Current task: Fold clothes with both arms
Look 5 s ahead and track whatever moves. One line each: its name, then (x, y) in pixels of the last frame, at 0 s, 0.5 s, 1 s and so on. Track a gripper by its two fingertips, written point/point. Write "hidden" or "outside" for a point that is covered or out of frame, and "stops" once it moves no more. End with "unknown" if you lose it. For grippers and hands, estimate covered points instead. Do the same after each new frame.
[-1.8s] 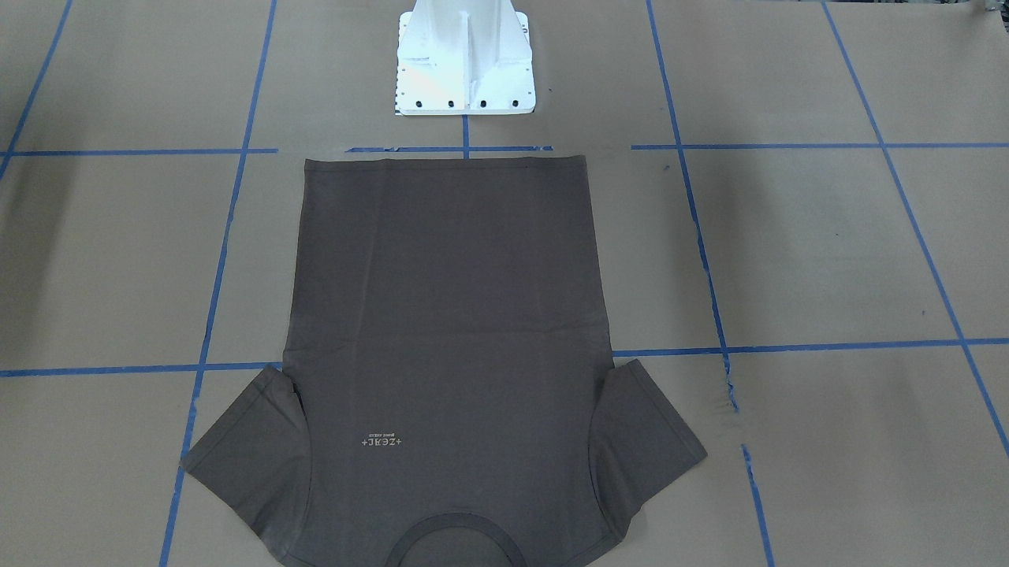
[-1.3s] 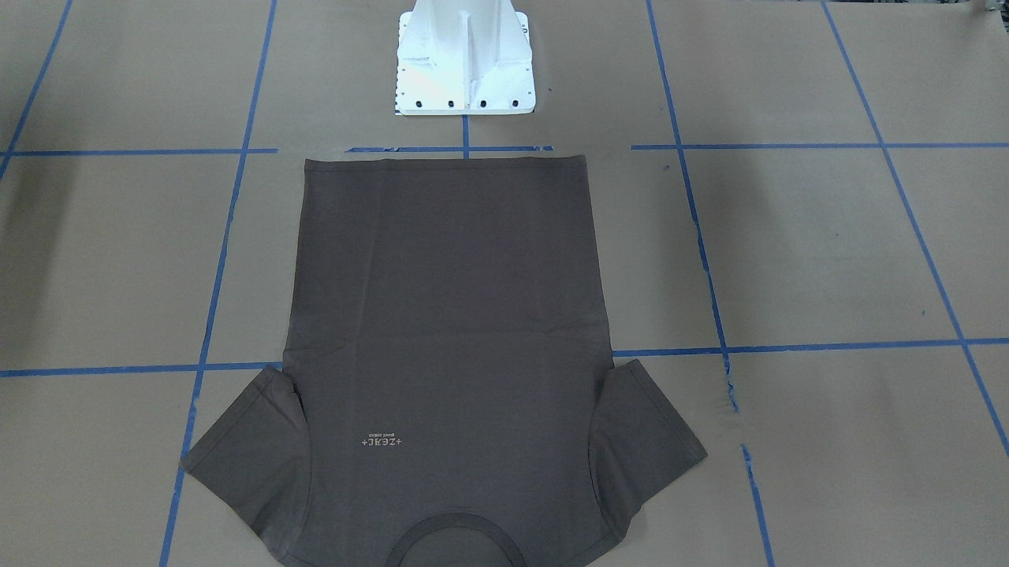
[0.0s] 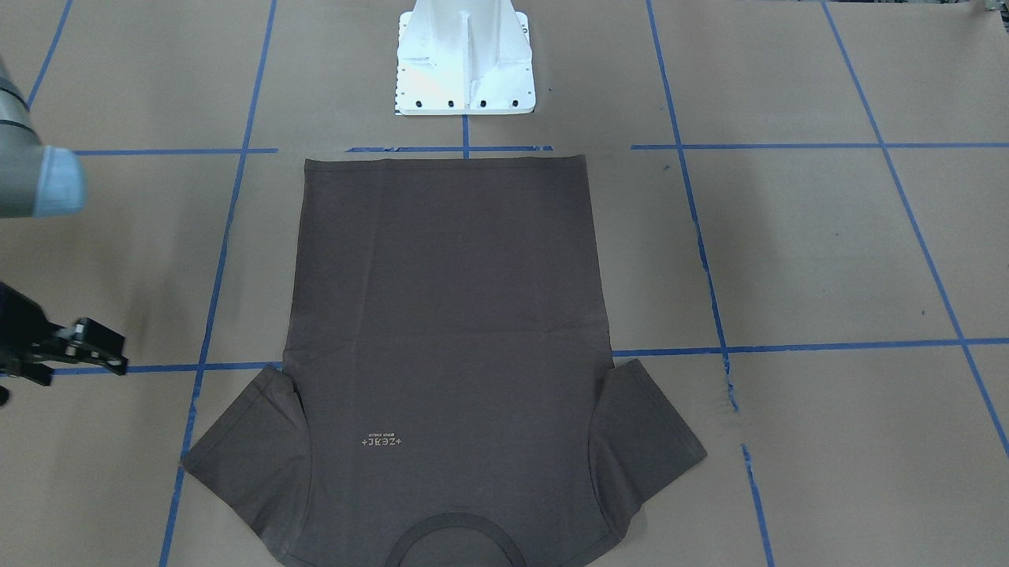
robot's left gripper: outside outside outside outside outside outside outside outside outside outside/(982, 309) (848, 355)/(783, 353)
robot's right gripper: (112, 367)/(43, 377) (200, 441)/(135, 447) (210, 458)/(147, 461) (215, 455)/(158, 458) (218, 459)/(166, 462) (205, 462)/(185, 463) (214, 463)/(212, 463) (333, 446)/(331, 446) (403, 433)/(389, 437) (402, 429)/(340, 443) (271, 404)/(200, 412)

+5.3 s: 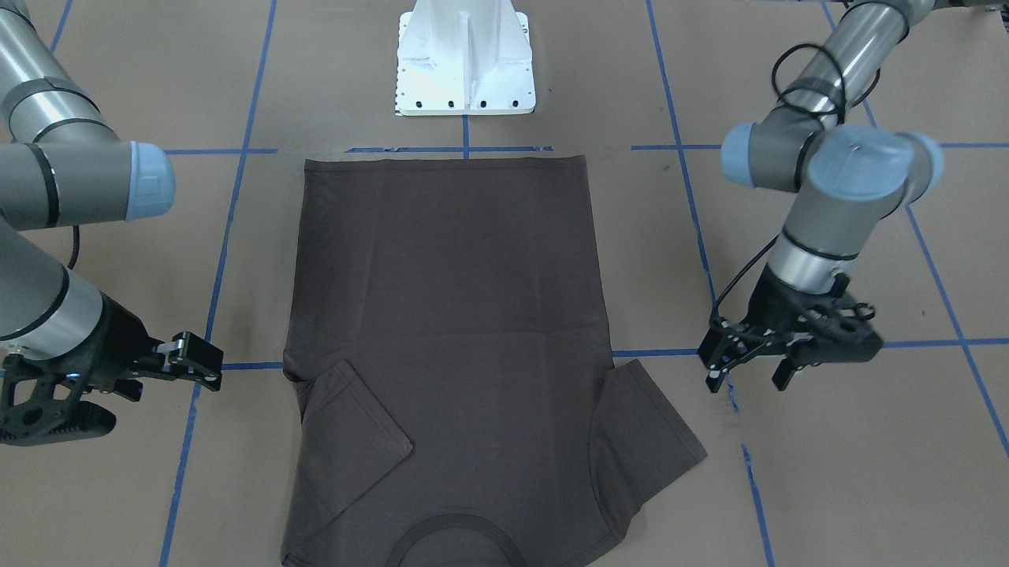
robot's left gripper: (774, 389)/(712, 390) (721, 429)/(663, 434) (719, 441)/(662, 446) (722, 449)/(669, 455) (715, 455)/(675, 460) (702, 459)/(684, 461) (687, 462)/(686, 462) (699, 464)/(686, 464) (727, 460)/(675, 464) (729, 451)/(671, 457) (720, 446)/(663, 452)

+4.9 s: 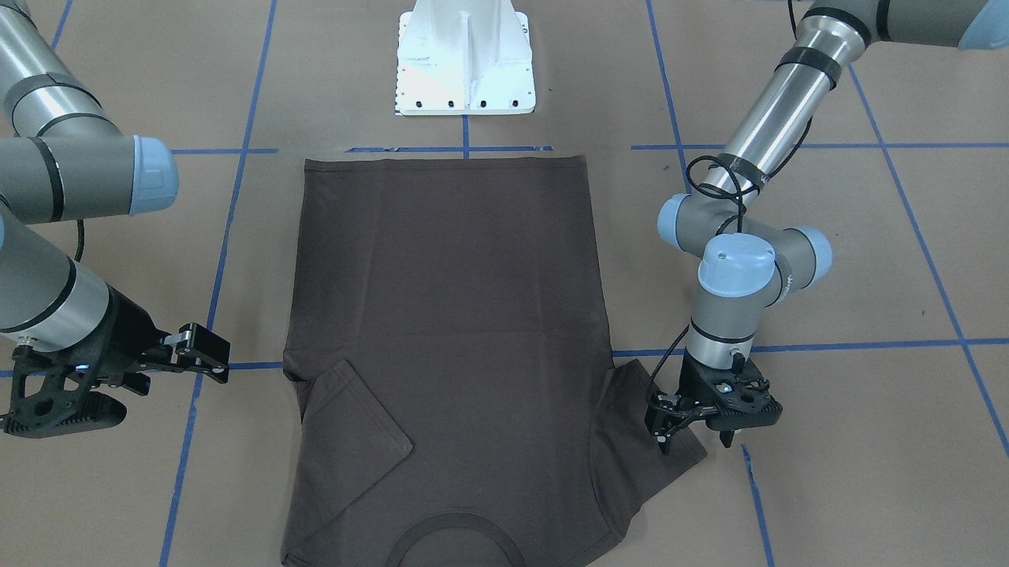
robot's left gripper: (722, 447)/(665, 452) (710, 450)/(668, 454) (691, 455)/(683, 455) (654, 438)/(654, 438) (568, 436)/(567, 437) (532, 444)/(531, 445) (522, 439)/(520, 439) (530, 425)/(489, 430) (583, 362)/(523, 361) (645, 294)/(587, 286) (653, 274)/(595, 264)
robot's right gripper: (223, 376)/(150, 388) (224, 375)/(151, 387) (224, 375)/(151, 387) (224, 375)/(151, 387) (223, 375)/(150, 386) (223, 374)/(150, 386) (223, 375)/(150, 387) (223, 372)/(150, 384) (260, 301)/(196, 305) (302, 214)/(249, 212) (315, 175)/(266, 173)

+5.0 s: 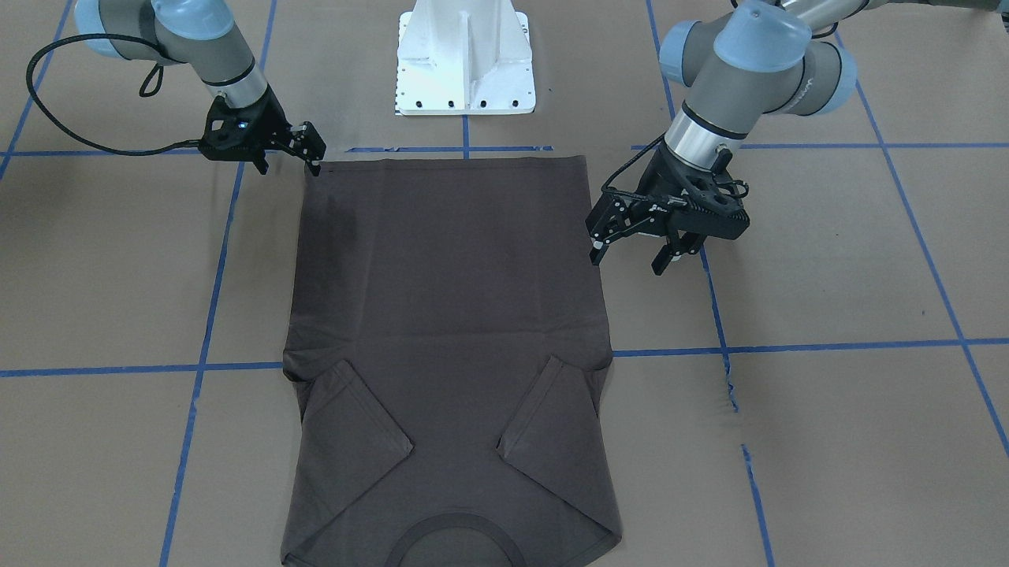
robot's left gripper: (652, 274)/(595, 264) (651, 273)/(593, 263) (653, 274)/(595, 264) (655, 274)/(597, 264) (657, 275)/(600, 265) (659, 276)/(601, 266) (646, 251)/(595, 249) (588, 174)/(551, 184) (593, 155)/(555, 171) (595, 154)/(560, 169) (587, 160)/(567, 169)
robot's right gripper: (315, 174)/(267, 172) (326, 167)/(278, 164) (334, 165)/(287, 162) (337, 169)/(294, 167) (329, 170)/(305, 169) (318, 168)/(317, 168) (321, 165)/(320, 165) (328, 159)/(326, 159) stops

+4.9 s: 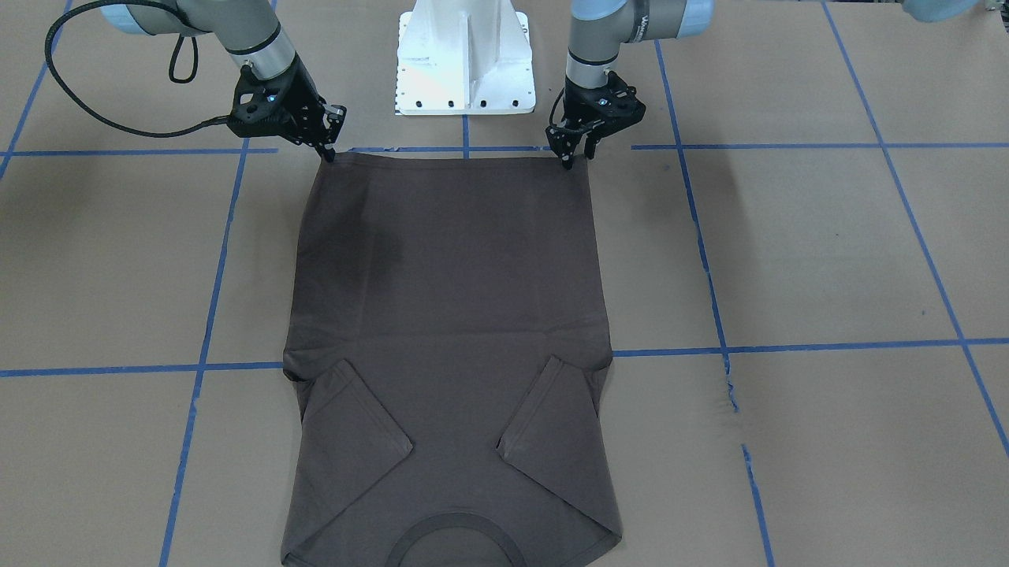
dark brown T-shirt: (449, 369) (449, 369) (451, 353) (458, 305) (464, 270) (468, 260) (473, 286) (477, 312) (481, 334) stops
robot's left gripper: (589, 159)/(565, 169) (583, 159)/(569, 165) (573, 152)/(573, 152) (575, 114)/(574, 114) (569, 31)/(568, 31) (583, 56)/(582, 56) (612, 131)/(611, 131) (643, 250)/(642, 250) (659, 314)/(658, 314) (671, 331)/(670, 331) (670, 339)/(669, 339)
robot's right gripper: (330, 159)/(329, 159) (328, 160)/(326, 160) (327, 159)/(325, 159) (317, 132)/(315, 132) (303, 70)/(302, 70) (312, 119)/(311, 119) (316, 212)/(314, 212) (326, 312)/(325, 311) (327, 375)/(326, 375) (323, 400)/(321, 400) (333, 412)/(331, 412)

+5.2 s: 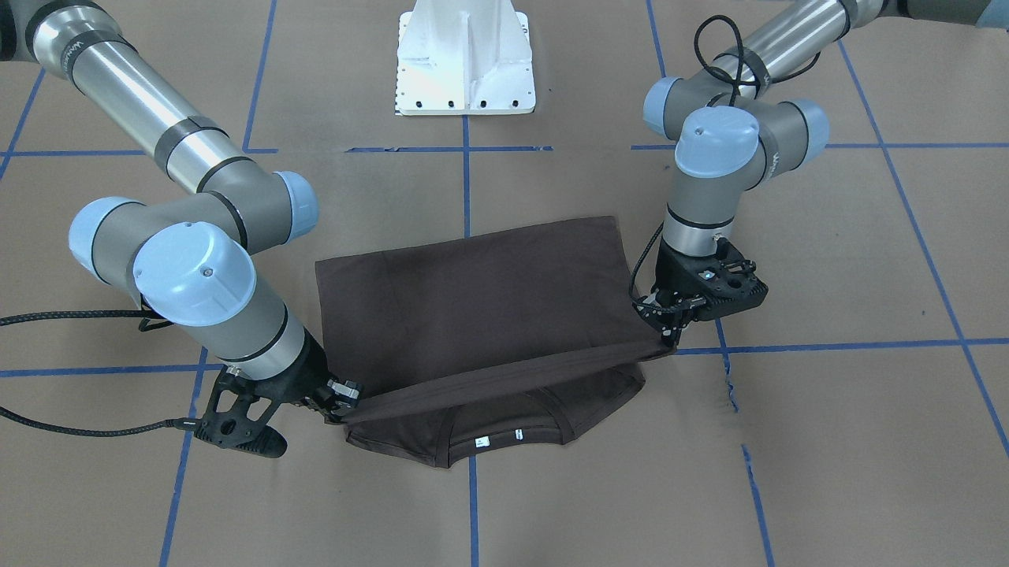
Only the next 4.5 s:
dark brown T-shirt: (481, 339) (481, 340) (482, 342) (482, 343) (482, 343) (482, 343) (482, 343) (482, 342) (437, 292) (393, 241)
robot's left gripper: (670, 345)/(669, 345) (670, 363)/(669, 364) (675, 369)/(674, 369) (688, 365)/(661, 374) (696, 356)/(641, 372) (691, 354)/(635, 371) (690, 352)/(633, 368) (690, 352)/(634, 367) (689, 352)/(633, 367) (683, 347)/(626, 361)
robot's right gripper: (337, 414)/(335, 414) (341, 418)/(339, 418) (338, 425)/(336, 425) (352, 426)/(327, 421) (357, 351)/(301, 346) (345, 274)/(293, 271) (348, 278)/(302, 275) (336, 279)/(325, 279) (322, 249)/(321, 249) (297, 133)/(296, 133)

